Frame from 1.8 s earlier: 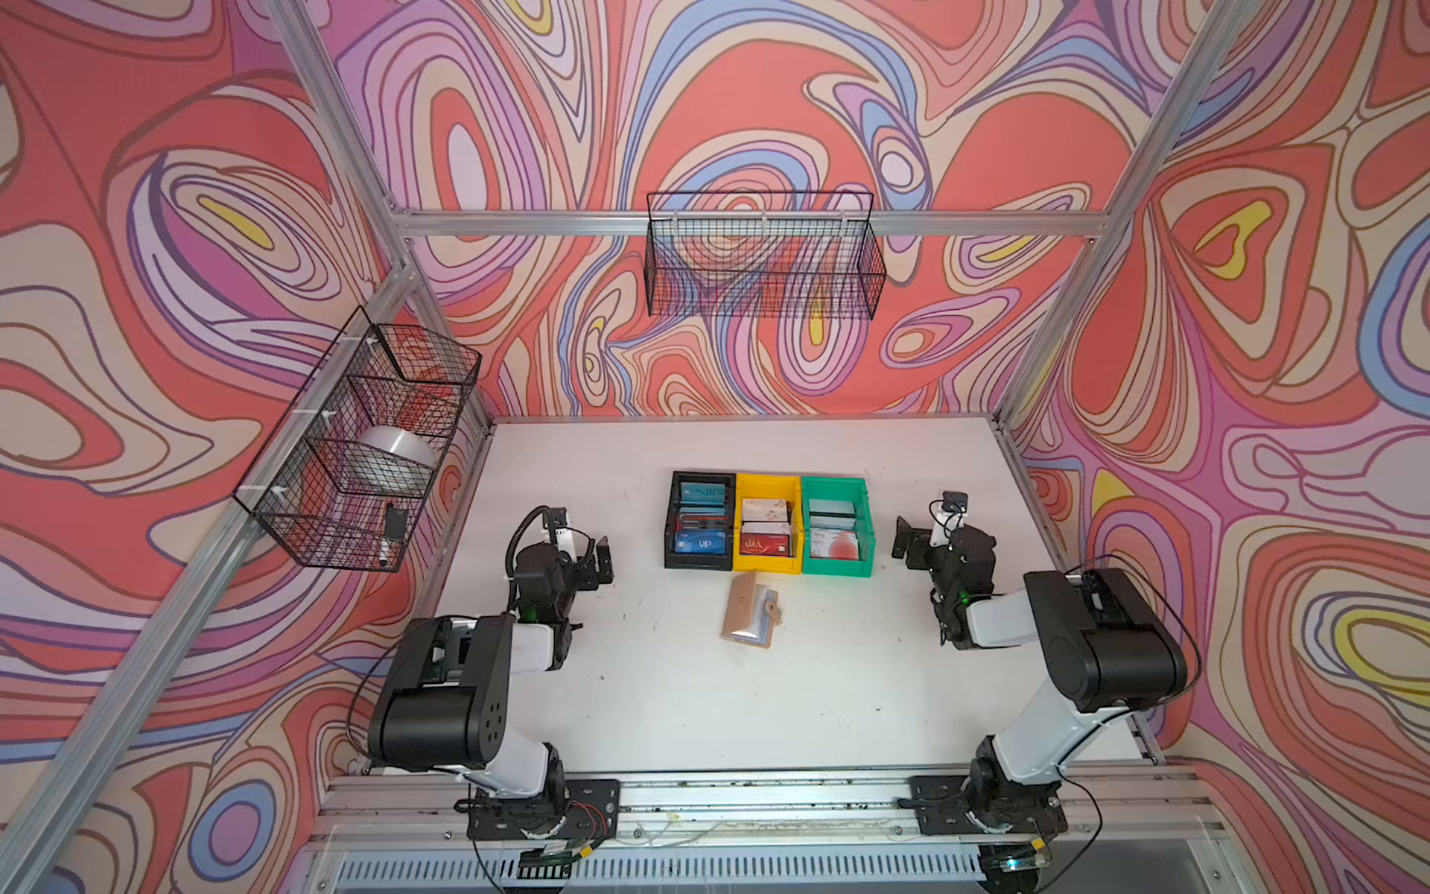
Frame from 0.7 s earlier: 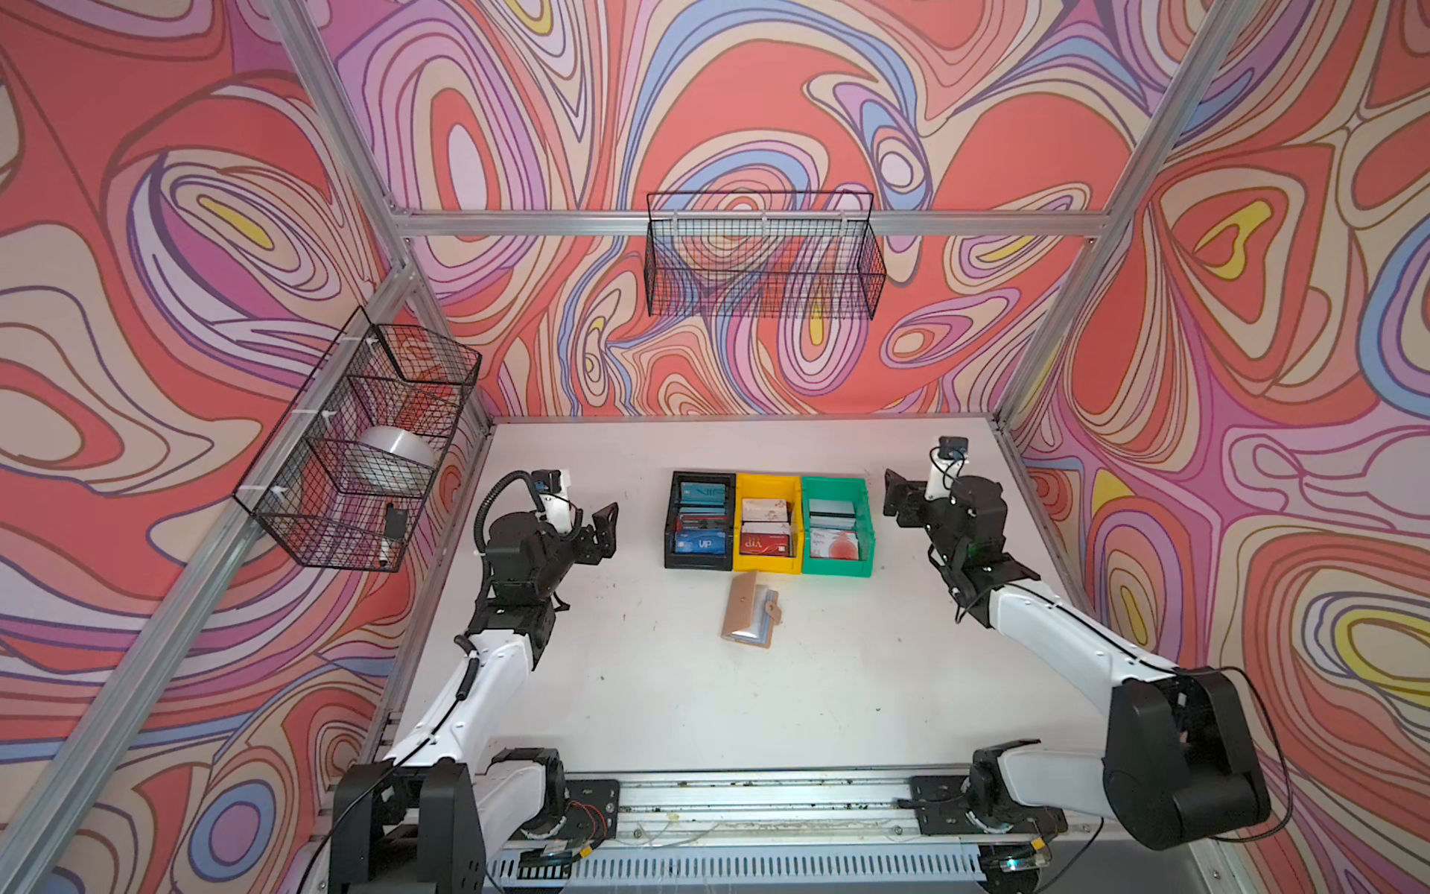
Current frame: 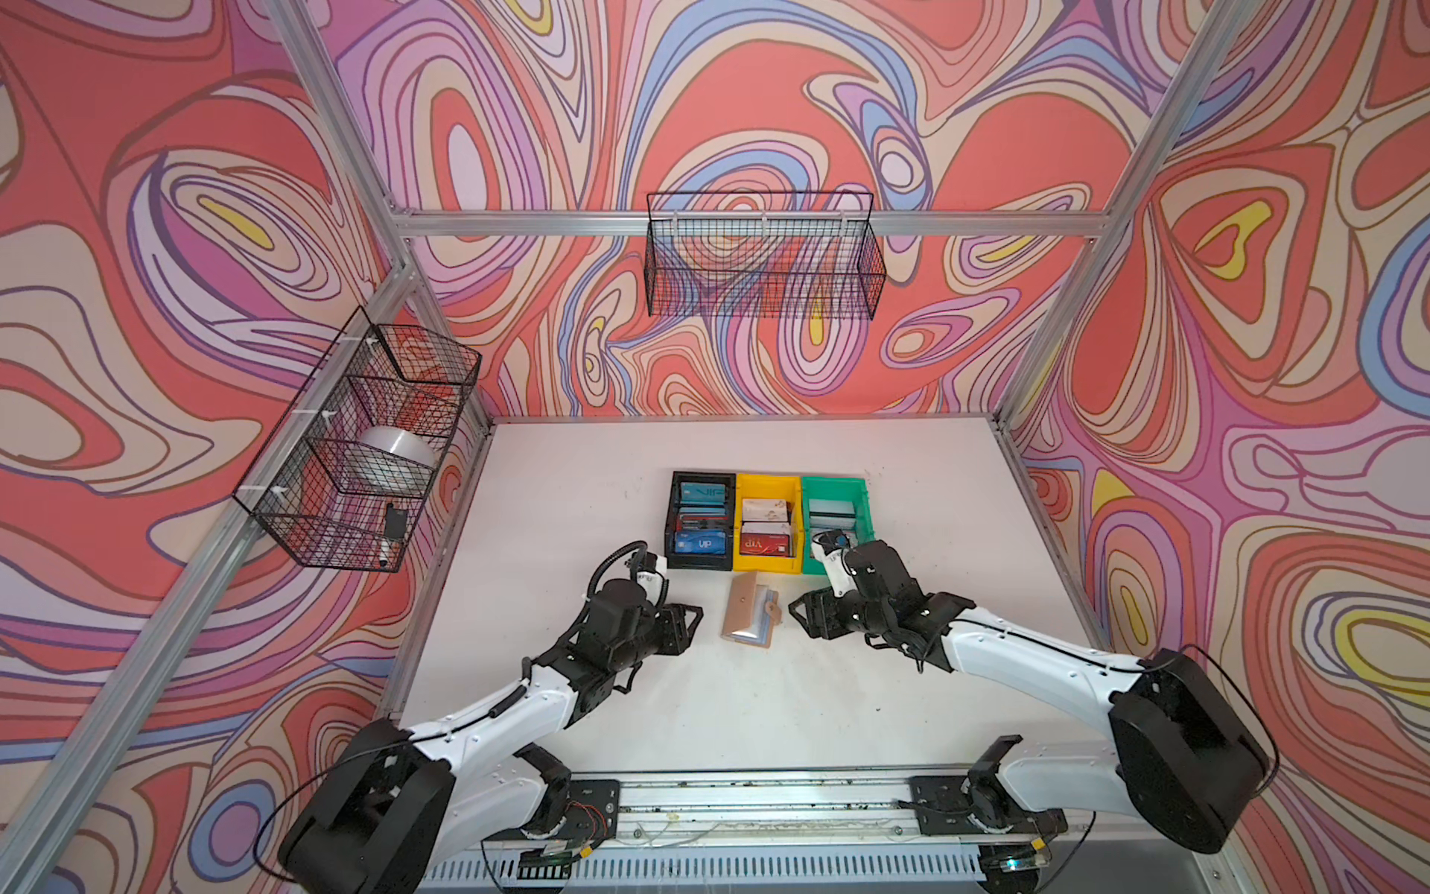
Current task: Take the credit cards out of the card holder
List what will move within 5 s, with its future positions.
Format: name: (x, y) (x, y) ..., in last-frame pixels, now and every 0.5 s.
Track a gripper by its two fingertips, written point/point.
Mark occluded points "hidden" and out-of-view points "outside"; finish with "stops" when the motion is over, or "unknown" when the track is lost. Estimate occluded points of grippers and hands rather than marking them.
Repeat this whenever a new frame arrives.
robot's left gripper: (683, 611)/(700, 611) (733, 576)/(736, 576) (750, 587)/(752, 587) (752, 595)/(754, 594) (751, 597)/(752, 597) (737, 599)/(740, 599) (726, 617)/(729, 617) (699, 599)/(706, 598) (686, 608)/(700, 605) (707, 588)/(715, 586) (712, 586)/(717, 585)
robot's right gripper: (791, 608)/(820, 599) (773, 618)/(802, 607) (768, 617)/(797, 607) (775, 611)/(800, 603) (777, 607)/(800, 601) (773, 608)/(794, 601) (761, 600)/(782, 593) (735, 598)/(754, 589) (709, 612)/(727, 603) (721, 602)/(740, 593) (740, 605)/(758, 598)

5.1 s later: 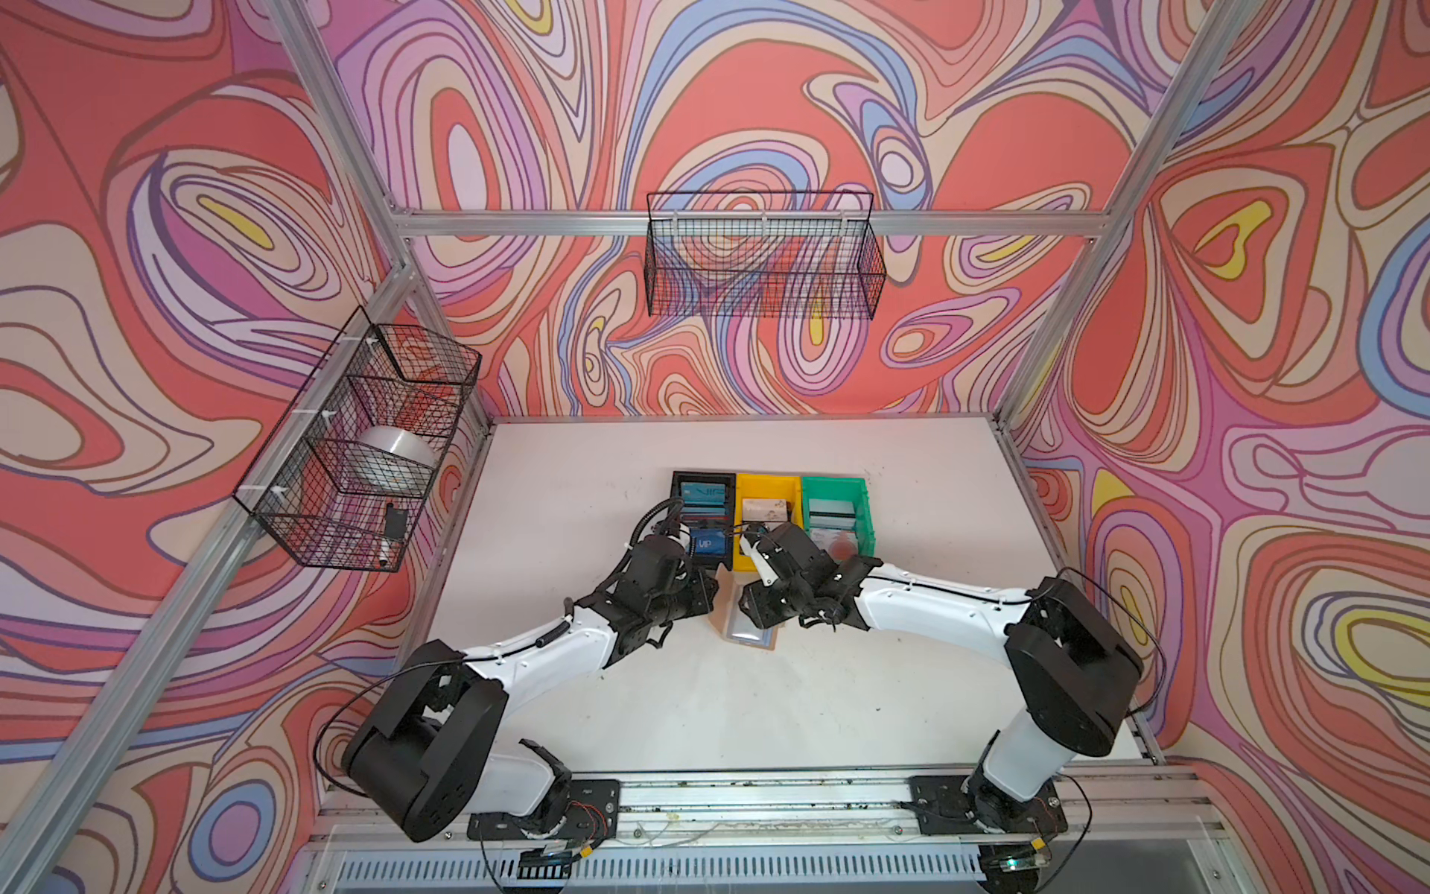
robot's left gripper: (712, 586)/(717, 584) (718, 586)/(718, 586) (722, 579)/(722, 579) (689, 610)/(689, 610) (684, 630)/(684, 630) (684, 629)/(684, 629) (685, 629)/(685, 629) (684, 629)/(684, 629) (686, 629)/(687, 628) (681, 620)/(694, 615) (705, 603)/(711, 601)
robot's right gripper: (741, 605)/(759, 598) (743, 613)/(759, 607) (743, 612)/(760, 606) (744, 611)/(760, 605) (745, 612)/(761, 606) (738, 624)/(754, 618) (715, 641)/(731, 633) (711, 632)/(722, 630) stops

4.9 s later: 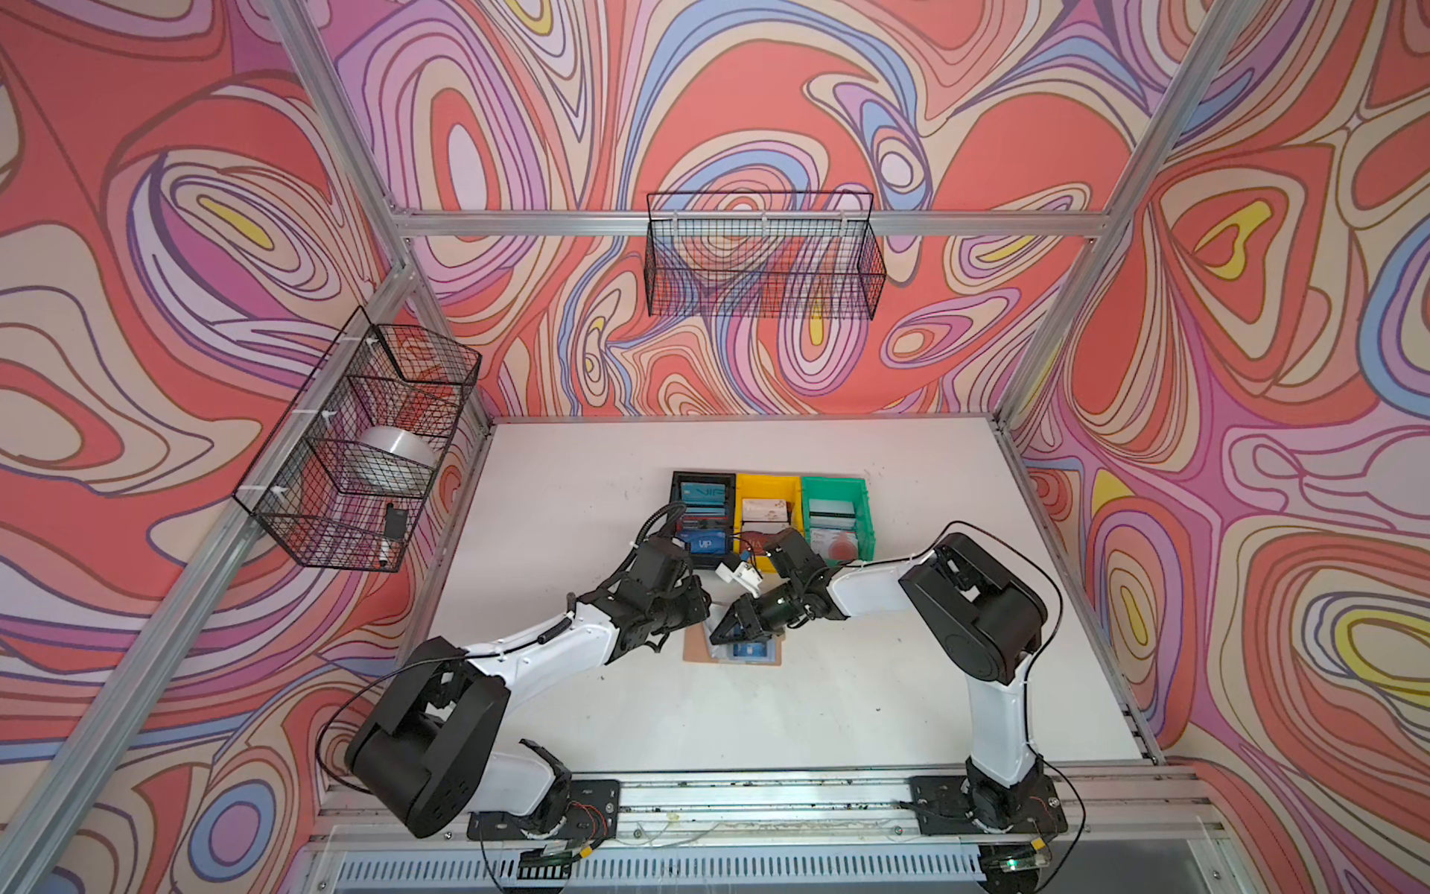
robot's left gripper: (703, 601)/(710, 598) (717, 608)/(721, 606) (714, 620)/(716, 619) (717, 619)/(731, 612) (729, 623)/(737, 619) (730, 623)/(738, 619) (739, 627)/(747, 623) (738, 629)/(742, 627) (736, 632)/(740, 630) stops
robot's right gripper: (712, 640)/(719, 640) (713, 640)/(719, 640) (718, 633)/(725, 633) (745, 628)/(753, 627) (762, 627)/(770, 627) stops

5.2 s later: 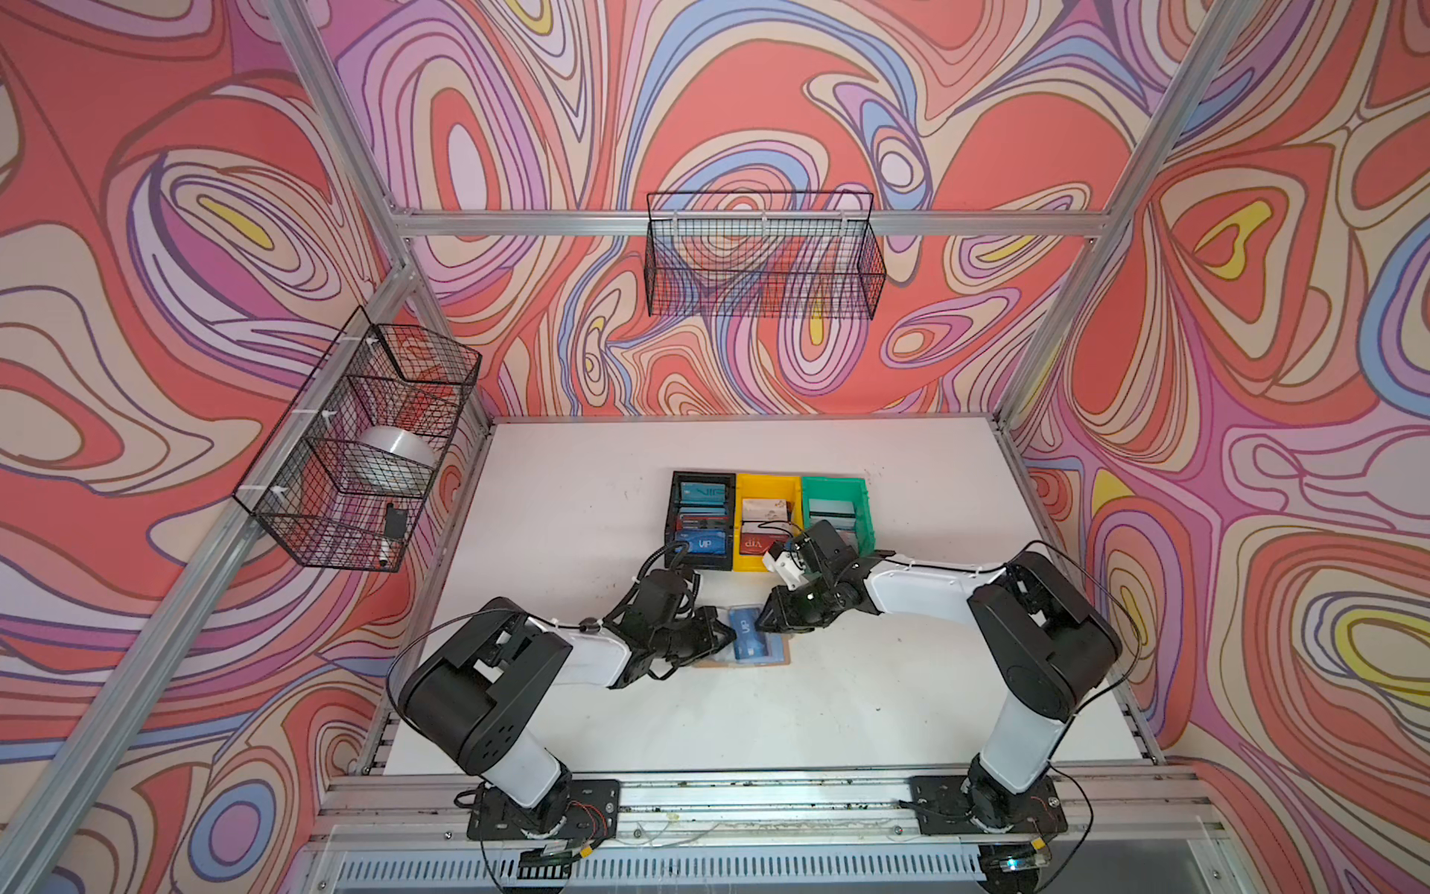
blue VIP credit card: (748, 633) (737, 633) (727, 631) (719, 627) (720, 621) (722, 615) (726, 607) stops
robot's left gripper: (734, 637)/(734, 637) (722, 636)/(722, 636) (708, 630)/(708, 630) (705, 630)/(705, 630) (709, 623)/(709, 623) (711, 619)/(711, 619) (714, 610)/(714, 610) stops
robot's right gripper: (756, 628)/(765, 628) (756, 628)/(765, 628) (754, 630)/(763, 630) (748, 634)/(757, 634) (749, 616)/(757, 616) (745, 620)/(752, 622) (739, 612)/(746, 614) (732, 601)/(737, 604) stops

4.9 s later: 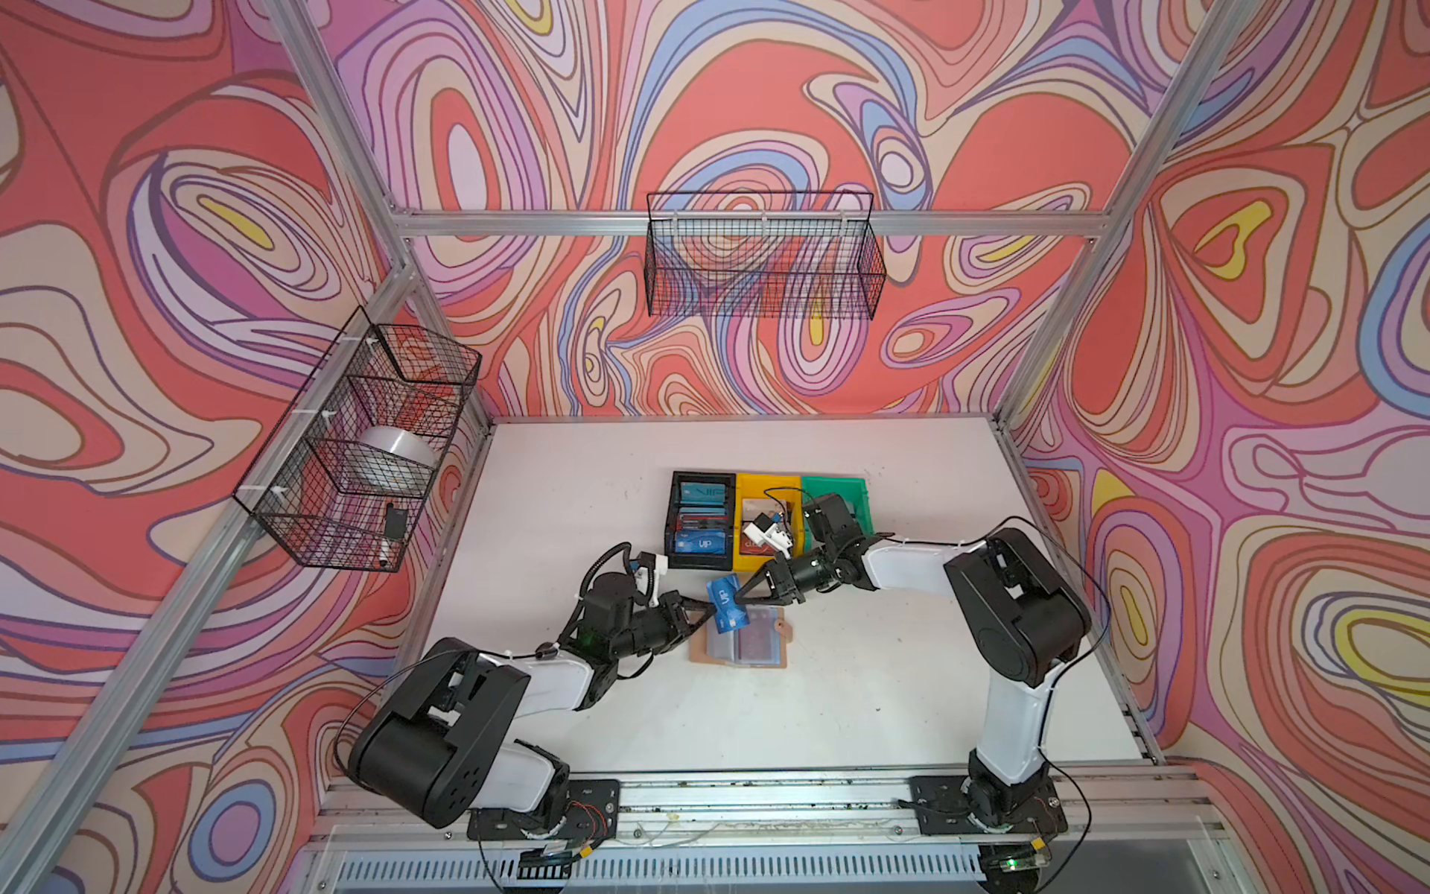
blue VIP credit card: (728, 603) (719, 568) (719, 496) (737, 479) (741, 472) (734, 473) (730, 473) (728, 473) (727, 472) (715, 468) (727, 490)
robot's left gripper: (713, 610)/(714, 609) (701, 592)/(710, 586) (691, 561)/(705, 552) (696, 508)/(710, 502) (699, 498)/(711, 491) (715, 498)/(726, 491) (724, 490)/(730, 487) (727, 489)/(730, 488) (729, 484)/(729, 484) (714, 486)/(714, 486) (728, 498)/(728, 498)
robot's right gripper: (735, 600)/(736, 600) (730, 565)/(730, 565) (731, 495)/(731, 495) (745, 477)/(745, 477) (749, 475)/(749, 475) (743, 476)/(743, 476) (737, 480)/(737, 480) (736, 477)/(736, 477) (734, 472)/(734, 475) (746, 486)/(750, 492) (783, 510)/(791, 502)

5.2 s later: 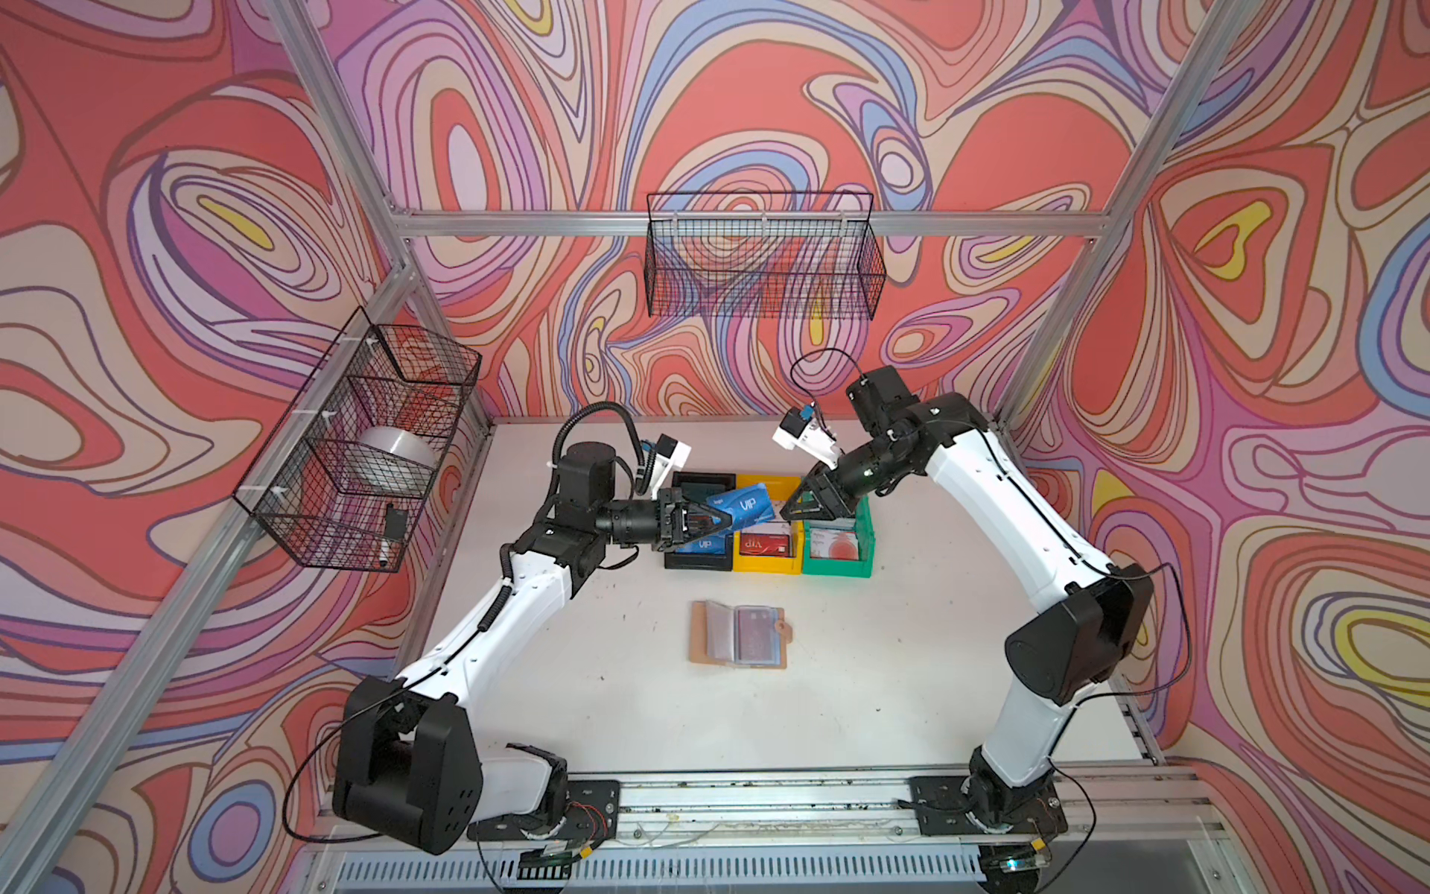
blue VIP credit card: (740, 507) (742, 548) (745, 562) (753, 573) (755, 577) (754, 582) (751, 588) (748, 571) (733, 551) (707, 536) (699, 534)
robot's left gripper: (730, 521)/(730, 521) (727, 557)/(727, 557) (731, 571)/(731, 571) (740, 578)/(740, 578) (741, 582)/(741, 582) (739, 584)/(739, 584) (734, 582)/(739, 580) (716, 576)/(723, 573) (695, 579)/(708, 576) (691, 578)/(703, 574) (683, 585)/(695, 580)
robot's right gripper: (784, 514)/(790, 506) (793, 521)/(794, 515) (774, 528)/(773, 524) (758, 548)/(756, 544) (756, 558)/(755, 556) (755, 564)/(755, 564) (752, 569)/(752, 569) (754, 569)/(754, 569) (736, 527)/(736, 527) (705, 528)/(705, 528) (697, 523)/(697, 523)

